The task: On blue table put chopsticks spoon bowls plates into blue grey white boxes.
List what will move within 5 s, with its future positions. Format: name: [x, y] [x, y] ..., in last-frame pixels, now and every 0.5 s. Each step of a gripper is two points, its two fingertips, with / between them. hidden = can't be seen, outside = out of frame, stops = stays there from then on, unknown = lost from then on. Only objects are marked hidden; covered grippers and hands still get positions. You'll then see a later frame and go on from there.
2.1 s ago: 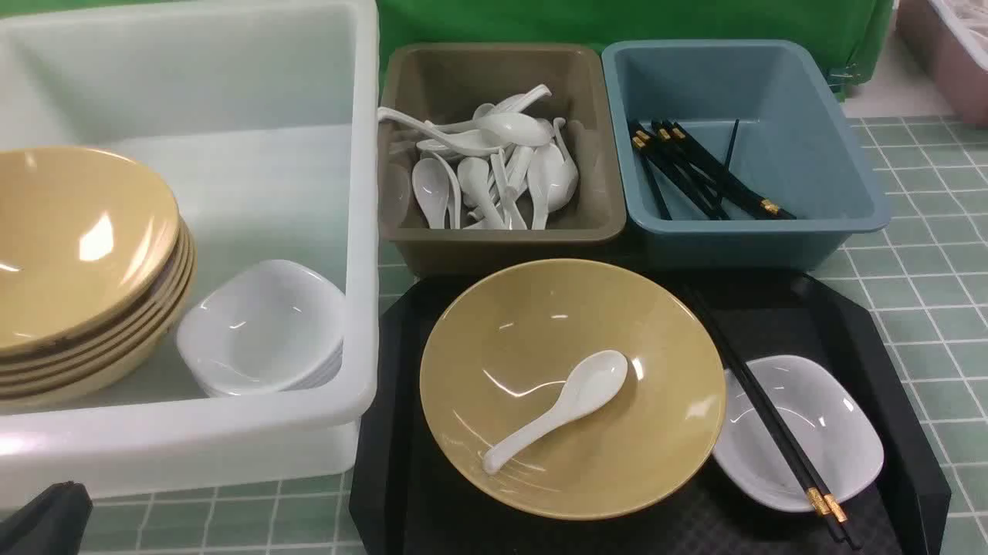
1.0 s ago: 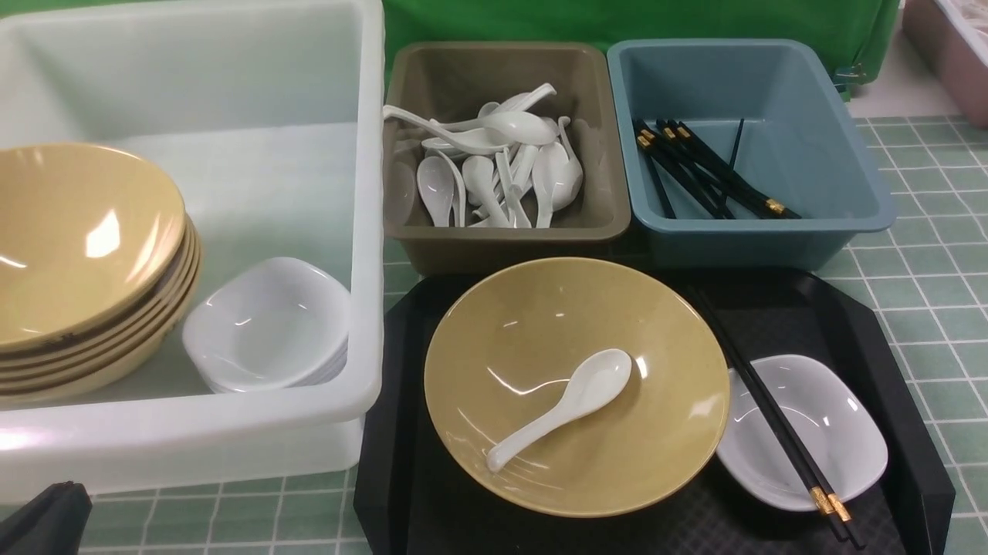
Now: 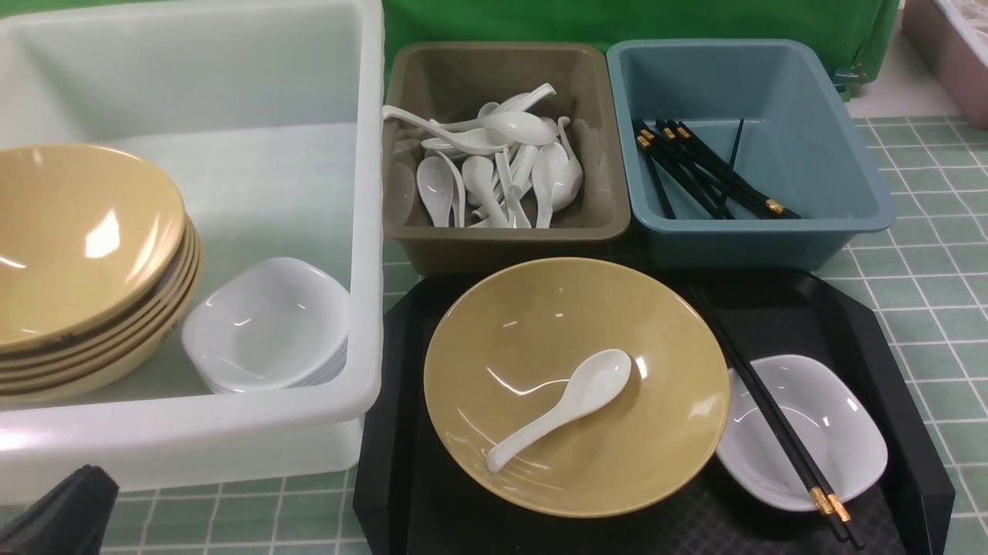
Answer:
black chopsticks with gold bands: [778, 418] [778, 418] [778, 418] [778, 418] [778, 418] [790, 412] [803, 405] [815, 399] [797, 211] [767, 108] [716, 171]
robot's left gripper: [97, 484]/[97, 484] [115, 448]/[115, 448] [99, 350]/[100, 350] [223, 336]/[224, 336] [450, 414]/[450, 415] [432, 382]/[433, 382] [430, 375]/[431, 376] [429, 377]/[429, 377] [517, 217]/[518, 218] [517, 105]/[518, 105] [432, 118]/[433, 119]
robot's right gripper: outside outside outside outside [815, 420]/[845, 402] [760, 453]/[812, 425] [769, 446]/[787, 437] [802, 433]/[821, 424] [831, 150]/[853, 144] [734, 87]/[752, 85] [727, 104]/[779, 87]

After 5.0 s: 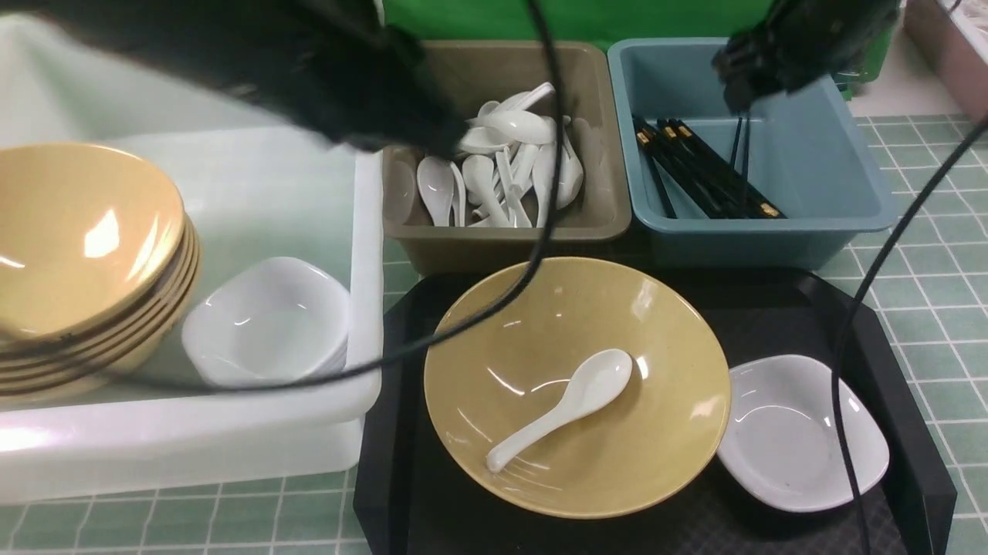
white soup spoon: [568, 405] [568, 405] [568, 405] [572, 375] [568, 281] [525, 93] [516, 196] [523, 197] [523, 197] hidden hidden
large tan bowl: [577, 387] [577, 387] [577, 387] [577, 387] [577, 387] [577, 387] [577, 387] [577, 387] [577, 387] [588, 388] [601, 313]
robot's left gripper: [432, 118]/[433, 119] [274, 345]/[274, 345] [237, 421]/[237, 421] [243, 396]/[244, 397] [187, 322]/[188, 322] [309, 174]/[310, 174] [357, 180]/[357, 180] [493, 245]/[528, 268] [477, 259]/[527, 299] [488, 321]/[510, 337] [501, 210]/[502, 210]
robot's right gripper: [727, 104]/[779, 87] [650, 172]/[683, 120] [613, 446]/[593, 385] [555, 461]/[533, 421] [530, 321]/[528, 312] [479, 24]/[488, 16] [508, 47]/[569, 12] [707, 8]/outside [792, 207]/[808, 184] [788, 227]/[803, 205] [665, 208]/[667, 201]

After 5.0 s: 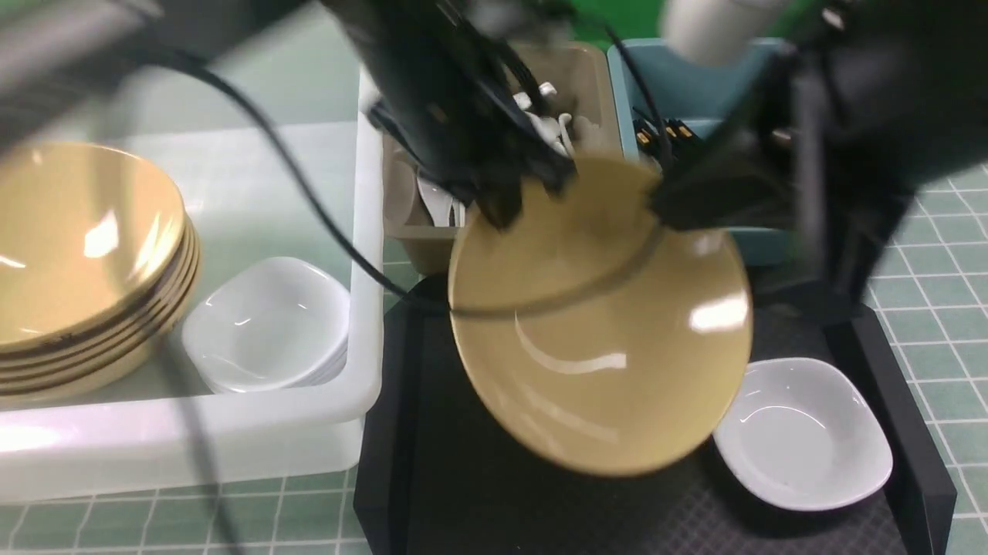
large tan bowl: [601, 313] [208, 49] [59, 180] [49, 227] [34, 231] stops
robot's left gripper: [501, 210]/[502, 210] outside outside outside outside [403, 271]/[403, 271] [633, 346]/[633, 346] [741, 298]/[741, 298] [695, 338]/[712, 355] [695, 386]/[755, 422] [745, 384]/[747, 384]
robot's right gripper: [665, 208]/[667, 201] [335, 174]/[337, 165] [356, 172]/[358, 163] [379, 189]/[381, 178] [509, 115]/[512, 106] [936, 151]/[942, 142] outside outside outside outside outside

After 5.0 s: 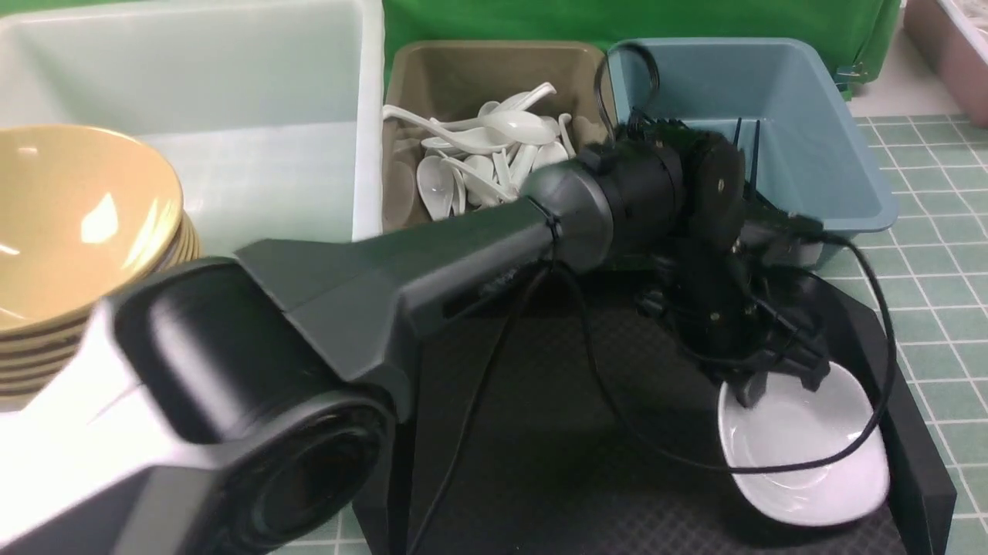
small white dish: [803, 442] [499, 232] [283, 187] [275, 253] [268, 318] stops
robot's left gripper: [746, 393]/[750, 394] [501, 102]/[502, 102] [119, 226]/[120, 226] [214, 278]/[216, 278] [184, 252]/[233, 264] [57, 274]/[69, 276] [24, 476]/[24, 476] outside stops
robot's right gripper: outside [840, 155]/[845, 148] [487, 207]/[490, 199] [490, 195]/[494, 186] [514, 222]/[518, 214] [611, 181]/[615, 170] [844, 234]/[852, 217] [899, 224]/[909, 203] [863, 291]/[874, 268] outside outside

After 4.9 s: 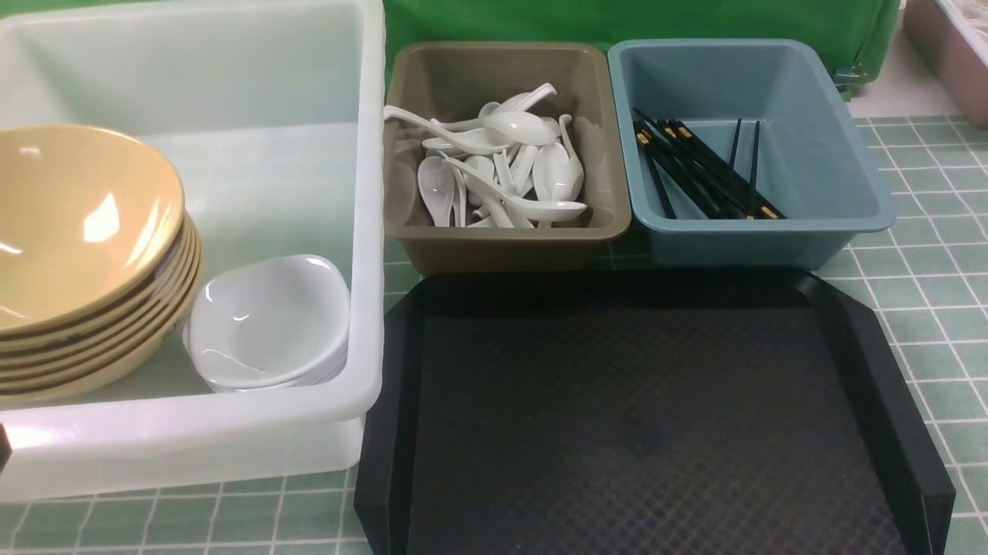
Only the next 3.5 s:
robot's left gripper: outside outside outside outside/[0, 420] [61, 485]/[61, 485] [63, 496]/[63, 496] [38, 497]/[38, 497] [38, 497]/[38, 497]

